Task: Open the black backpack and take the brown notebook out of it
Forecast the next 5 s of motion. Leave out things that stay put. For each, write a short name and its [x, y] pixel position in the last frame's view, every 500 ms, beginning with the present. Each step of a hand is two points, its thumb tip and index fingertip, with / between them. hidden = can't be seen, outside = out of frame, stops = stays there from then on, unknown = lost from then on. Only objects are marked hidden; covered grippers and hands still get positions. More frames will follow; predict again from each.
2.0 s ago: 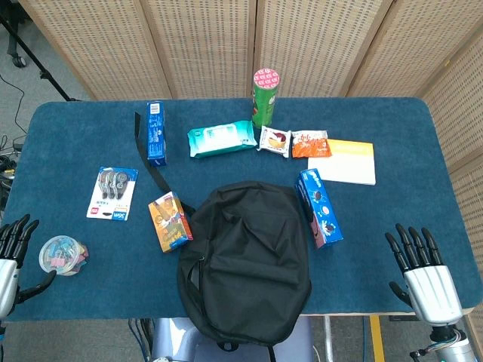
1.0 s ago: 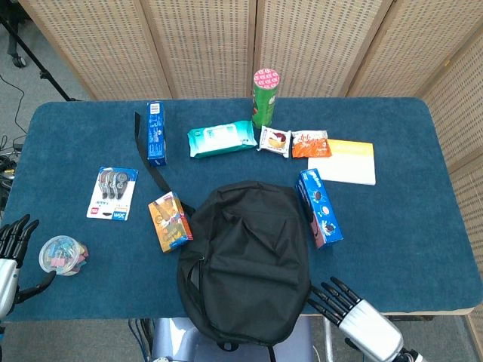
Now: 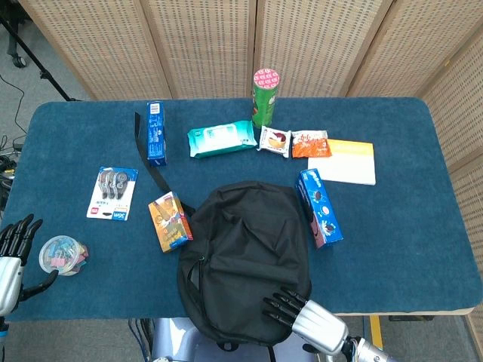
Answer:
left robot hand: [57, 271]/[41, 220] [58, 271]/[43, 220] [58, 271]/[44, 220] [59, 271]/[44, 220] [59, 271]/[45, 220] [61, 271]/[47, 221] [64, 271]/[52, 221] [84, 274]/[80, 225] [124, 289]/[135, 242] [169, 307]/[195, 267] [207, 311]/[233, 281]
right robot hand: [303, 346]/[263, 312] [288, 337]/[261, 310] [281, 337]/[259, 316] [272, 339]/[253, 321] [264, 333]/[254, 320] [253, 319]/[248, 310] [241, 291]/[234, 282] [244, 257]/[238, 244] [250, 232]/[245, 217] [252, 219]/[248, 203] [249, 215]/[250, 200]

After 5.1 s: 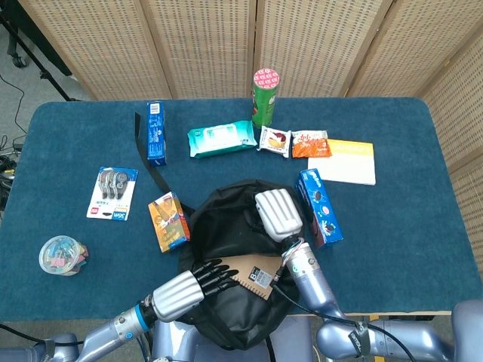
black backpack: [242, 262] [242, 262] [242, 262] [242, 262] [243, 261] [244, 259] [244, 259] [243, 259] [238, 255] [236, 251] [237, 248]
brown spiral notebook: [249, 265] [248, 265] [248, 265] [248, 264] [248, 263] [248, 260] [246, 257] [235, 255] [228, 249] [226, 250] [229, 258]
orange snack box: [169, 222] [169, 222] [169, 222] [169, 222] [169, 222] [169, 222] [169, 222] [167, 222] [163, 216] [162, 211] [162, 211]
left robot hand: [211, 311]/[238, 283] [228, 306]/[258, 279] [241, 301]/[269, 275] [251, 295]/[275, 273] [255, 290]/[276, 269] [258, 285]/[278, 267] [257, 281]/[276, 266] [249, 278]/[269, 265] [237, 275]/[257, 264] [228, 275]/[248, 266] [226, 275]/[244, 265]
right robot hand: [248, 215]/[250, 200] [249, 211]/[252, 197] [250, 210]/[253, 197] [249, 210]/[253, 197] [247, 210]/[251, 197] [246, 210]/[251, 197] [248, 208]/[253, 195] [258, 205]/[260, 190] [268, 199]/[269, 183] [279, 193]/[277, 177] [285, 191]/[282, 175]

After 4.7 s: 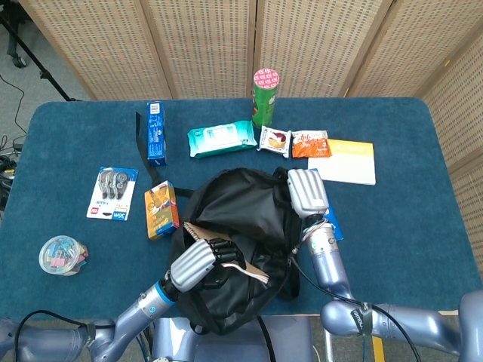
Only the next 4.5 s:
brown spiral notebook: [226, 253] [232, 263] [230, 257] [189, 222] [135, 199] [114, 188] [128, 187] [139, 189] [151, 192] [159, 194]
left robot hand: [226, 276]/[245, 268] [226, 275]/[244, 263] [216, 258]/[235, 252] [169, 218]/[191, 212] [115, 182]/[134, 175] [97, 163]/[86, 136] [101, 163]/[72, 119] [97, 180]/[72, 135] [74, 212]/[48, 170] [54, 235]/[25, 195]
right robot hand: [285, 191]/[282, 175] [285, 191]/[282, 175] [285, 192]/[283, 176] [281, 195]/[279, 180] [279, 200]/[277, 185] [273, 207]/[273, 191] [261, 222]/[256, 203] [290, 238]/[279, 218] [355, 246]/[348, 214] [397, 249]/[395, 203]

